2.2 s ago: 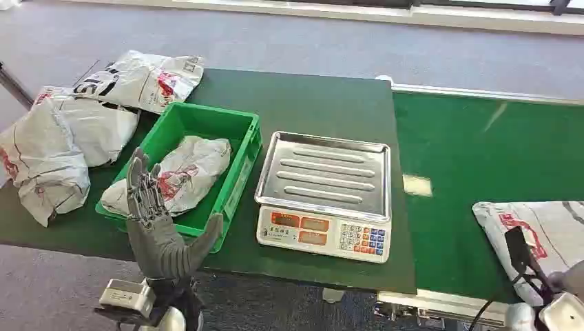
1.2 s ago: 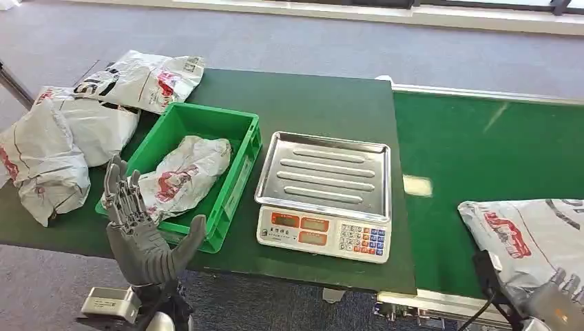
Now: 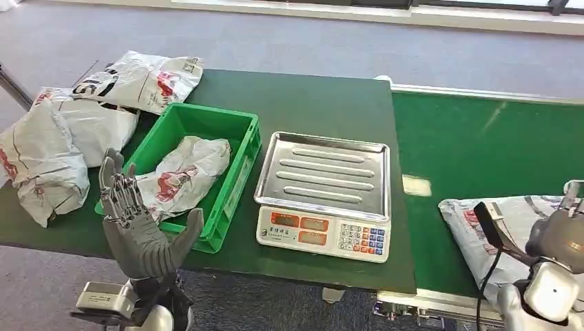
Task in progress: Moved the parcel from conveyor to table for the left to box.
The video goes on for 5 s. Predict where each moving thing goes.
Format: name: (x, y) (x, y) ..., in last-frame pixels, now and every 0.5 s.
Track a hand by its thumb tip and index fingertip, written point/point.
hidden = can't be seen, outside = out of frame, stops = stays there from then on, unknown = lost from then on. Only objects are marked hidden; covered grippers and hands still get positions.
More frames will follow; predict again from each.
white printed parcel bag: (530, 252) (523, 251) (517, 251) (518, 254) (520, 259) (527, 254) (540, 206) (512, 171) (396, 139) (340, 146) (327, 162)
left robot hand: (197, 210)/(108, 157) (197, 210)/(108, 157) (201, 212)/(115, 157) (203, 212)/(118, 155) (203, 210)/(118, 152) (193, 210)/(103, 154) (186, 210)/(93, 157) (191, 210)/(102, 158) (209, 208)/(128, 154) (215, 208)/(135, 152) (217, 208)/(136, 152)
right robot hand: (535, 227)/(574, 184) (526, 220)/(559, 179) (484, 245)/(500, 219) (473, 255)/(484, 238) (470, 261)/(481, 248) (482, 244)/(496, 232) (515, 207)/(537, 188) (468, 190)/(492, 160) (354, 165)/(364, 136) (311, 166)/(312, 137) (312, 161)/(327, 116)

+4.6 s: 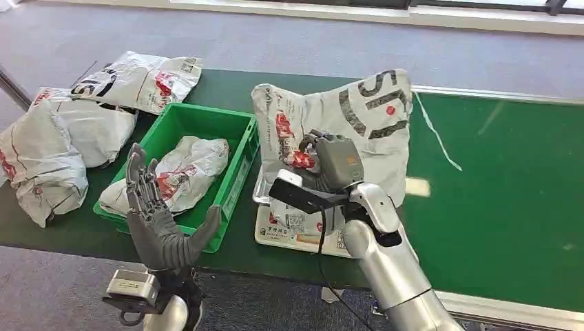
white printed parcel bag: (332, 149) (325, 165) (318, 181) stops
left robot hand: (215, 208)/(135, 152) (218, 208)/(136, 152) (220, 208)/(137, 152) (278, 204)/(269, 141) (279, 203)/(271, 143) (279, 203)/(272, 144) (279, 203)/(272, 144) (279, 203)/(272, 144) (279, 203)/(272, 144) (285, 206)/(283, 147) (306, 213)/(320, 159)
right robot hand: (307, 168)/(306, 139) (313, 160)/(332, 110) (319, 151)/(359, 81) (494, 150)/(583, 197) (512, 143)/(583, 203) (520, 140)/(583, 206) (520, 140)/(583, 206) (521, 140)/(583, 206) stops

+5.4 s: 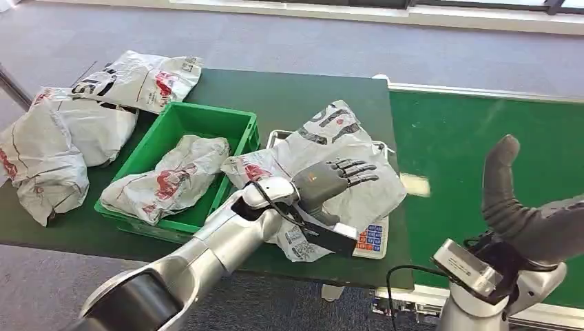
white printed parcel bag: (318, 180) (318, 181) (319, 182) (319, 183) (319, 183) (315, 183) (306, 184) (301, 184) (301, 184) (286, 175) (228, 143)
left robot hand: (338, 220)/(378, 177) (338, 235)/(378, 198) (332, 239)/(370, 208) (328, 241)/(365, 215) (328, 241)/(365, 215) (330, 234)/(357, 215) (332, 218)/(340, 216) (329, 215)/(337, 215) (329, 215)/(336, 214) (313, 197)/(315, 192) (249, 127)/(234, 110)
right robot hand: (510, 138)/(583, 199) (517, 139)/(583, 201) (515, 138)/(583, 198) (513, 138)/(583, 197) stops

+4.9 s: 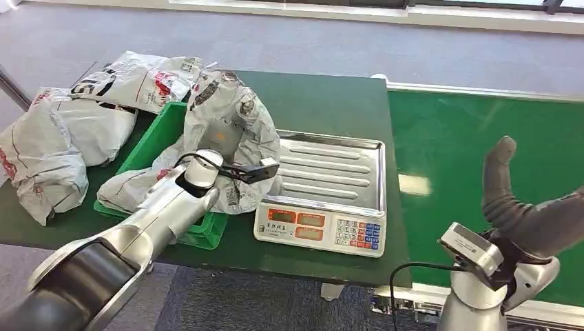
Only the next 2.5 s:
white printed parcel bag: (228, 144) (226, 143) (225, 142) (185, 136) (198, 131) (217, 130)
left robot hand: (250, 127)/(235, 110) (246, 125)/(231, 109) (245, 124)/(230, 108) (182, 110)/(162, 85) (180, 101)/(130, 62) (155, 90)/(102, 44)
right robot hand: (508, 139)/(583, 192) (508, 139)/(583, 192) (509, 139)/(583, 192) (507, 136)/(583, 185) (516, 138)/(583, 198) (531, 147)/(583, 217)

